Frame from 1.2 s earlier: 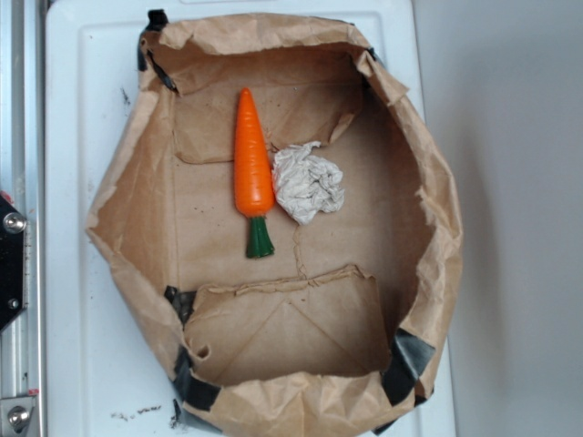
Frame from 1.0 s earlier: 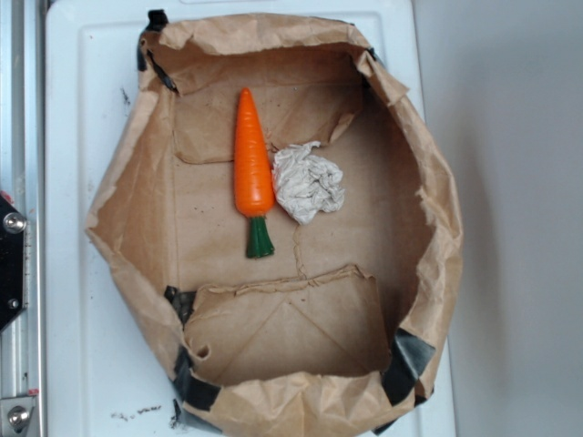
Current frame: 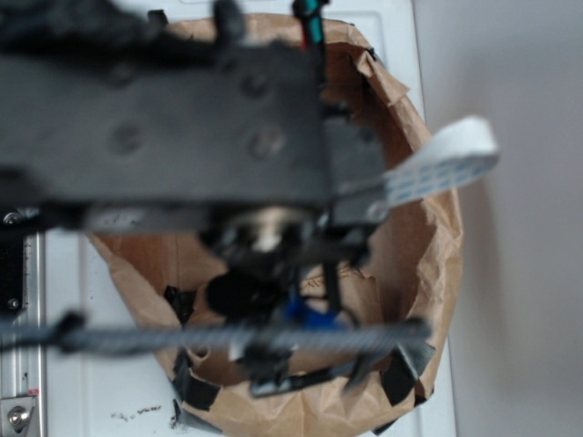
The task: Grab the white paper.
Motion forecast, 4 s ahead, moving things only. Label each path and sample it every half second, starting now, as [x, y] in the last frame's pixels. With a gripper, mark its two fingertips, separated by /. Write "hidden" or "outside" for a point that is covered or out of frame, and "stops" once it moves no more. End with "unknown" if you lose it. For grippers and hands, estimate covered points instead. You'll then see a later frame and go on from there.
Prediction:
crumpled white paper: hidden hidden [308, 182] hidden hidden [298, 179] [281, 185] [264, 190] [253, 194]
orange toy carrot: hidden [253, 174] [253, 174] [252, 174] [249, 174] [215, 177] [209, 178] [202, 179] [198, 180]
black robot gripper: [219, 235]/[305, 228] [274, 191]/[354, 182] [282, 164]/[357, 153] [280, 170]/[351, 160] [276, 180]/[341, 173] [293, 171]/[349, 158] [289, 177]/[338, 168] [286, 183]/[327, 177] [284, 187]/[321, 182]

